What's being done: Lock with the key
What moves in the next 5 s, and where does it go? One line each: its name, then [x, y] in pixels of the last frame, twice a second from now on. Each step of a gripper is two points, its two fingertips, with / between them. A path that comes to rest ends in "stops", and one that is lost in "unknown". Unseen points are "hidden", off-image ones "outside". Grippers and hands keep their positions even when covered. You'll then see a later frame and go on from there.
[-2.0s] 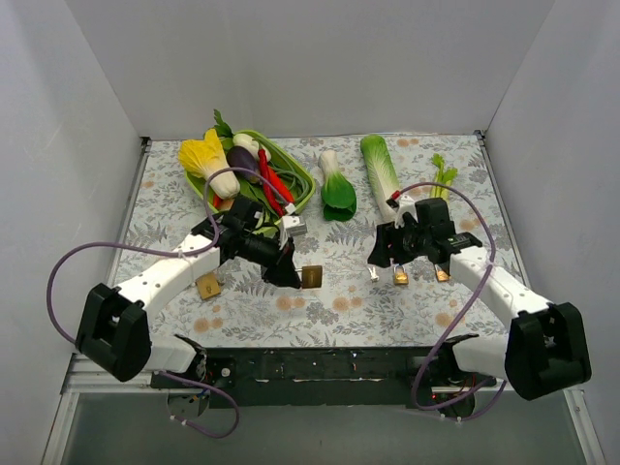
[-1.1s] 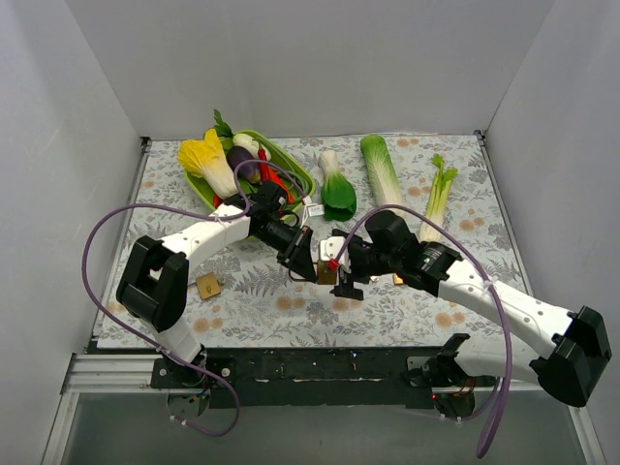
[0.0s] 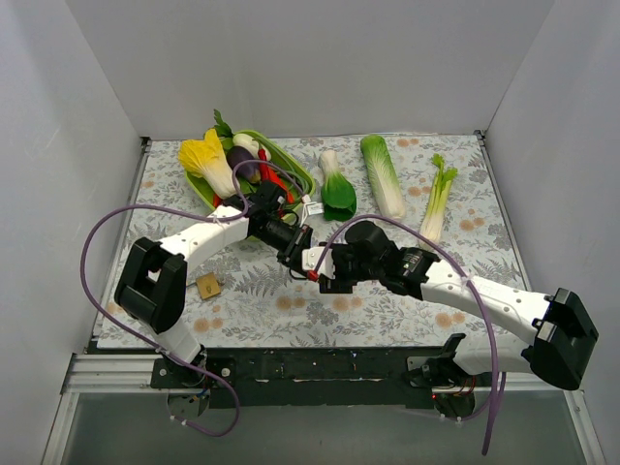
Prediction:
medium brass padlock: hidden [329, 265] [350, 273] stops
robot's left gripper: [317, 279]/[318, 279] [287, 246]/[301, 250] [265, 226]/[288, 233] [257, 231]/[281, 236] [256, 233]/[280, 238] [254, 237]/[279, 241] [251, 248]/[275, 254] [213, 250]/[237, 258] [196, 269]/[216, 288] [197, 263]/[212, 288] [201, 276]/[215, 301]
robot's right gripper: [323, 282]/[322, 259] [338, 279]/[348, 262] [349, 284]/[368, 281] [341, 273]/[360, 274] [343, 280]/[363, 281] [343, 281]/[364, 282] [338, 280]/[364, 280] [332, 253]/[362, 248] [334, 219]/[363, 204] [339, 220]/[365, 206] [338, 224]/[362, 212]

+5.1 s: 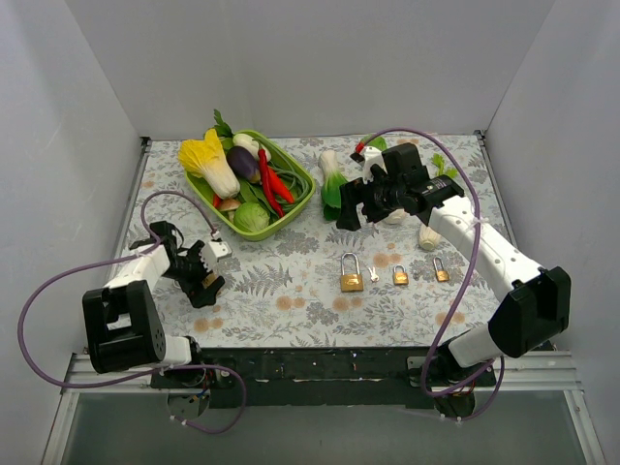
large brass padlock: [200, 281] [197, 281] [219, 283] [257, 264] [279, 262] [288, 261] [295, 256] [302, 241] stops
small silver key: hidden hidden hidden [279, 262] [298, 261] hidden hidden hidden hidden hidden hidden
robot's left gripper: [201, 277]/[215, 302] [204, 276]/[213, 294] [222, 281]/[228, 301] [264, 255]/[268, 278] [290, 253]/[294, 278] [292, 250]/[298, 274] [272, 232]/[287, 264] [265, 231]/[280, 261] [280, 254]/[282, 263] [285, 260]/[285, 262] [288, 259]/[288, 263]
robot's right gripper: [338, 224]/[362, 212] [335, 224]/[358, 214] [325, 224]/[345, 217] [315, 243]/[331, 243] [295, 264]/[307, 263] [295, 264]/[296, 264] [306, 256]/[308, 257] [309, 240]/[309, 239] stops

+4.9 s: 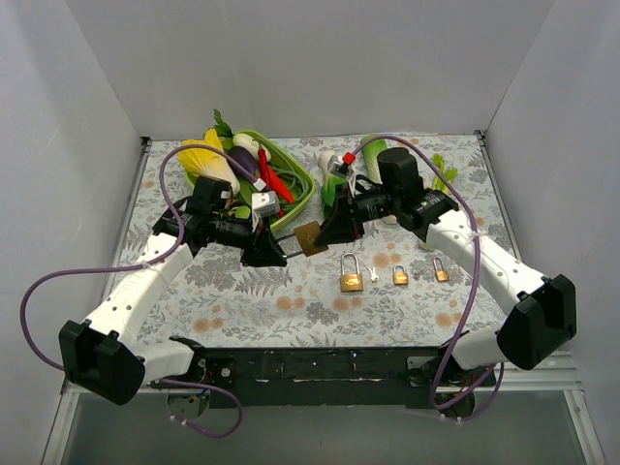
large brass padlock: [301, 241] [301, 241] [301, 240] [298, 240] [295, 243] [299, 254] [303, 259] [306, 263] stops
robot's left gripper: [287, 259]/[288, 263] [289, 260]/[289, 262] [290, 259]/[290, 261] [292, 258]/[292, 260] [291, 258]/[291, 260] [291, 268]/[291, 271] [291, 271]/[291, 273] [292, 272]/[292, 274] [293, 271]/[294, 273] [295, 263]/[296, 273] [299, 269]/[300, 278]
robot's right gripper: [313, 240]/[313, 237] [313, 240]/[312, 237] [311, 240]/[311, 237] [305, 241]/[305, 237] [300, 242]/[300, 239] [310, 264]/[309, 251] [326, 260]/[327, 245] [331, 270]/[331, 256] [316, 278]/[313, 270] [313, 275]/[312, 272] [310, 278]/[310, 275]

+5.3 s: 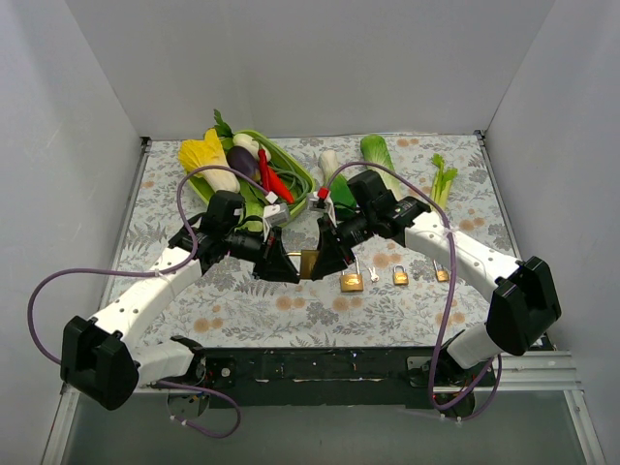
large brass padlock: [302, 264] [300, 263] [299, 263] [291, 256] [280, 249] [284, 258] [289, 264] [291, 266] [288, 259] [282, 244] [279, 243]
small silver key: hidden [323, 264] [322, 265] [313, 257] [304, 250] [308, 260] [312, 267] [314, 270] [324, 272] hidden hidden
robot's left gripper: [300, 278]/[300, 279] [298, 278]/[298, 280] [296, 278]/[297, 279] [293, 274]/[293, 275] [276, 262]/[276, 264] [281, 273]/[281, 274] [284, 277]/[284, 278] [285, 277]/[285, 279] [281, 275]/[281, 276] [280, 255]/[281, 256] [278, 258]/[279, 259]
robot's right gripper: [309, 276]/[308, 273] [317, 275]/[315, 262] [325, 268]/[325, 267] [329, 265]/[329, 265] [352, 276]/[353, 274] [328, 259]/[327, 245] [317, 272]/[315, 264] [315, 274]/[315, 274] [335, 283]/[335, 283] [332, 277]/[332, 277] [328, 281]/[328, 281]

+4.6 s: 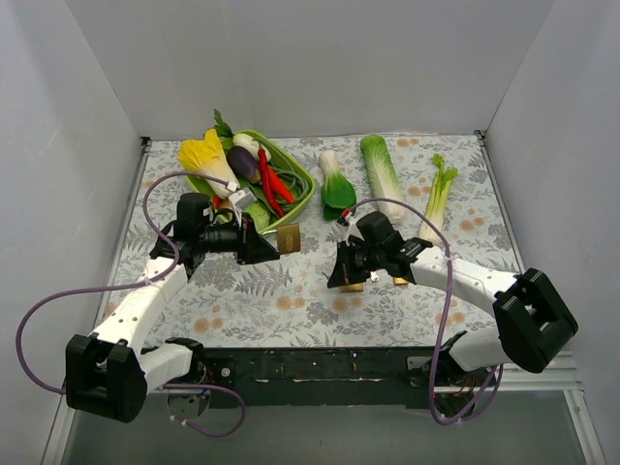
large brass padlock: [281, 240] [279, 243] [279, 242] [279, 245] [283, 250] [285, 251] [289, 255] [292, 259] hidden [309, 260] [311, 267]
robot's left gripper: [279, 254]/[280, 255] [279, 256]/[280, 257] [279, 255]/[280, 256] [279, 258]/[280, 259] [282, 264]/[283, 264] [285, 270]/[286, 270] [293, 274]/[294, 274] [295, 270]/[296, 270] [295, 269]/[296, 269] [261, 235]/[274, 237] [240, 209]/[260, 211]
robot's right gripper: [329, 283]/[329, 283] [328, 281]/[328, 281] [330, 284]/[330, 284] [320, 278]/[334, 282] [310, 252]/[334, 244] [318, 249]/[329, 217] [305, 274]/[303, 240] [301, 277]/[299, 242] [299, 268]/[299, 242] [303, 277]/[314, 257] [304, 275]/[325, 270]

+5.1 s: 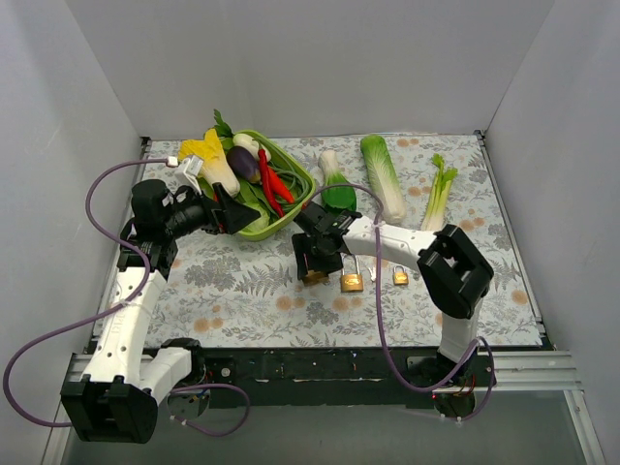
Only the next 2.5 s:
robot's left gripper: [239, 210]/[259, 212] [238, 215]/[259, 217] [237, 216]/[259, 218] [239, 210]/[260, 209] [228, 200]/[254, 196] [237, 236]/[267, 235]
robot's right gripper: [302, 276]/[323, 273] [296, 278]/[318, 277] [293, 278]/[320, 277] [287, 269]/[316, 266] [316, 198]/[347, 193] [404, 213]/[438, 207]

